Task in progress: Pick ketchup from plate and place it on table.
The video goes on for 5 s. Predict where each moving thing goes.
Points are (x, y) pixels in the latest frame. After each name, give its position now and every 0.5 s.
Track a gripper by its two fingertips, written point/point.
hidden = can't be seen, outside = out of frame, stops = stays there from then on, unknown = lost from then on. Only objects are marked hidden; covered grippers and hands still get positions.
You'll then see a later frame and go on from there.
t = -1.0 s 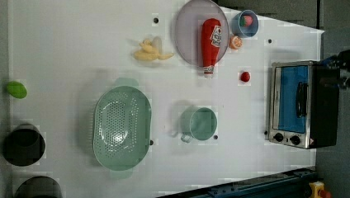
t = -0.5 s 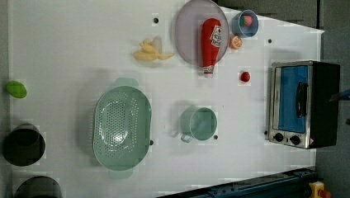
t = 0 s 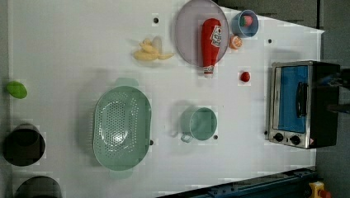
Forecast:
red ketchup bottle: (211, 45) (211, 45) (211, 45) (211, 45) (211, 45) (212, 43) (215, 40) (259, 37) (300, 53) (296, 85) (272, 104)
black robot gripper: (313, 85)/(327, 108) (275, 73)/(288, 87) (238, 60)/(249, 65) (211, 51)/(222, 50) (200, 47)/(212, 47) (198, 47)/(211, 46) (202, 42)/(215, 42) (244, 37)/(258, 37) (283, 52)/(298, 53) (281, 81)/(296, 83) (257, 100)/(271, 102)

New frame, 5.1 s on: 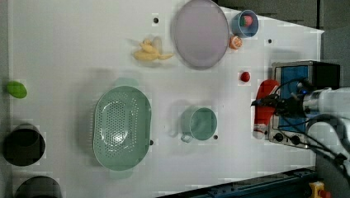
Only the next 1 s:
red ketchup bottle: (266, 107) (239, 106) (228, 111)
black robot gripper: (252, 103)/(265, 105) (234, 103)/(247, 112) (232, 98)/(246, 110)

